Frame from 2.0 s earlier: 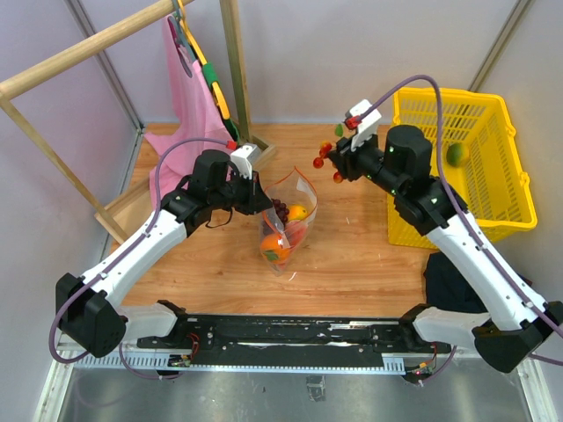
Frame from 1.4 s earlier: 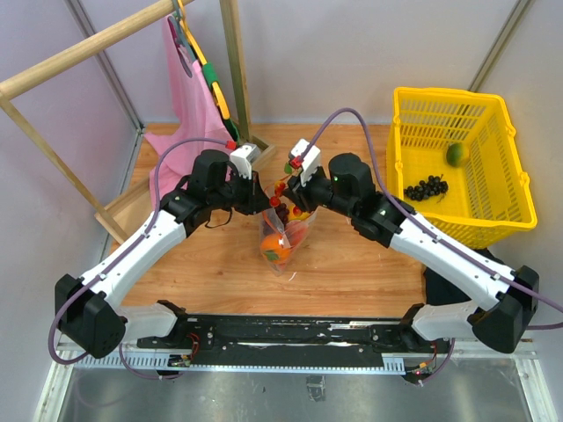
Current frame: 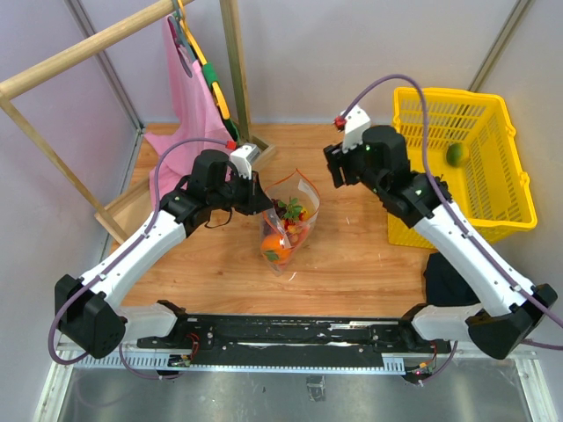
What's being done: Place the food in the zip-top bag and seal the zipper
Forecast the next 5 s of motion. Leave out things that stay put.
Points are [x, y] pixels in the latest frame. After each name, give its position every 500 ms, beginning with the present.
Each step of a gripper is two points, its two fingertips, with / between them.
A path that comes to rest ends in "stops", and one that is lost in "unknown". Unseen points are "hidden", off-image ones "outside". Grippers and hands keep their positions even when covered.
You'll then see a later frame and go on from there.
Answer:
black grape bunch: [426, 189] [426, 189] [426, 189] [426, 189] [426, 190] [433, 175] [442, 148] [410, 135] [348, 151] [301, 184] [289, 202]
robot's right gripper: [330, 165]/[350, 154] [410, 150]/[438, 152] [437, 168]/[460, 179] [425, 182]/[445, 193] [426, 188]/[432, 191] [433, 174]/[436, 176] [446, 143]/[450, 145] [408, 129]/[413, 130] [331, 151]/[334, 150] [291, 180]/[294, 178] [286, 205]/[289, 204]

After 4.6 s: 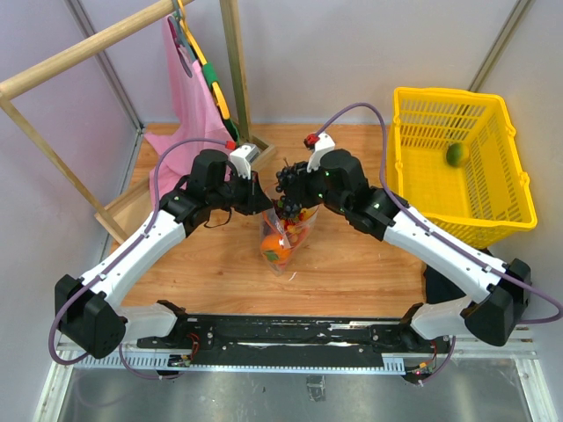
black grape bunch: [289, 193] [289, 205] [292, 212] [294, 212] [296, 208] [297, 204] [293, 210] stops
robot's right gripper: [287, 189]/[290, 188] [286, 208]/[292, 206] [285, 206]/[301, 202] [307, 194]/[322, 190] [317, 195]/[318, 195] [320, 192]/[323, 191] [351, 163]/[374, 157] [429, 138]/[461, 140] [442, 145]/[475, 148] [437, 155]/[467, 152] [442, 155]/[471, 153]

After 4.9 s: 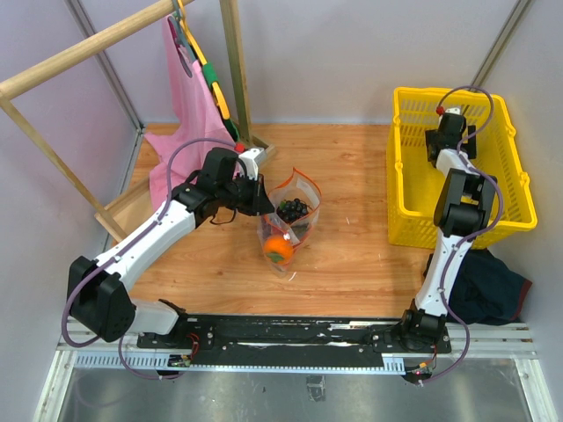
green-yellow mango: hidden hidden hidden hidden hidden [371, 145] [352, 158] [306, 188] [286, 202] [280, 208] [276, 211]
robot's right gripper: [442, 155]/[471, 153] [439, 156]/[466, 154] [438, 153]/[460, 152] [441, 151]/[463, 152] [450, 132]/[476, 139] [394, 129]/[420, 131] [318, 166]/[339, 157] [279, 194]/[296, 183] [275, 209]/[295, 197] [292, 199]/[316, 186] [316, 200]/[321, 197]

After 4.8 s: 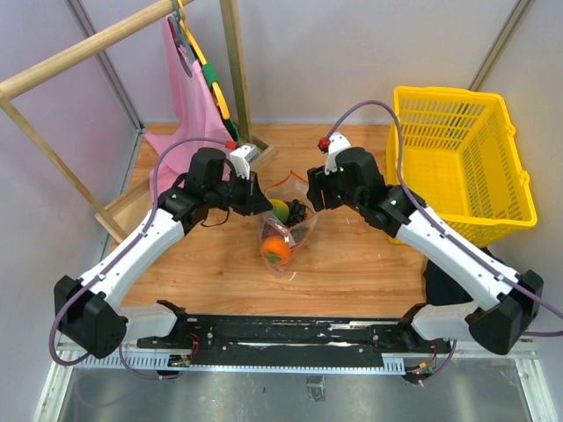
black grape bunch: [294, 213] [290, 210] [287, 210] [286, 214] [285, 216] [284, 216] [284, 216] [286, 218] [287, 219] [284, 218] [283, 217]
green-yellow mango: [277, 211] [275, 212] [273, 216] [273, 220] [272, 224] [272, 224] [271, 225] [270, 228] stops
orange with green leaf: [276, 250] [282, 248] [284, 249] [287, 254] [289, 258] [289, 258] [290, 258] [295, 259] [299, 259] [301, 254] [303, 252]
robot's left gripper: [272, 206]/[272, 206] [272, 208]/[272, 208] [276, 223]/[276, 223] [271, 220]/[271, 220] [270, 218]/[270, 218] [270, 217]/[270, 217] [263, 211]/[266, 209] [247, 192]/[260, 188] [253, 192]/[253, 191] [236, 201]/[237, 201] [227, 184]/[244, 185]
robot's right gripper: [309, 194]/[326, 187] [311, 184]/[312, 184] [293, 183]/[294, 182] [281, 186]/[293, 173] [307, 231]/[319, 214] [294, 241]/[302, 227] [300, 231]/[300, 230] [304, 231]/[304, 231] [307, 233]/[307, 232] [310, 226]/[311, 225] [310, 226]/[310, 225]

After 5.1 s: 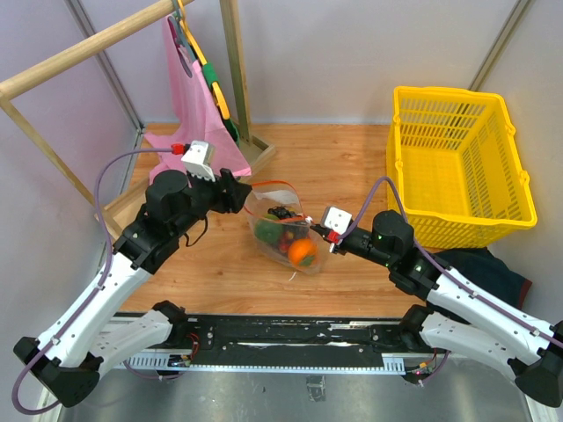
clear zip-top bag: [282, 227] [283, 228] [284, 229] [284, 230] [284, 231] [284, 234] [284, 236] [285, 237] stops
red cherry tomato bunch: [287, 242] [287, 242] [287, 242] [286, 244] [286, 247] [288, 248] [291, 249] stops
green-yellow mango: [268, 229] [268, 229] [268, 229] [269, 233] [269, 236] [269, 239] [269, 243] [269, 244] stops
robot's left gripper: [232, 181]/[251, 185] [284, 200]/[292, 220] [298, 218]/[300, 229] [303, 227]/[303, 227] [303, 229]/[303, 229] [304, 227]/[304, 227] [301, 225]/[302, 227] [308, 213]/[312, 231] [314, 229]/[314, 240] [312, 231]/[313, 233] [308, 227]/[308, 229]
robot's right gripper: [310, 226]/[310, 225] [310, 227]/[310, 226] [310, 227]/[310, 226] [308, 230]/[309, 226] [302, 238]/[307, 224] [297, 239]/[302, 226] [300, 231]/[300, 231] [300, 234]/[300, 234] stops

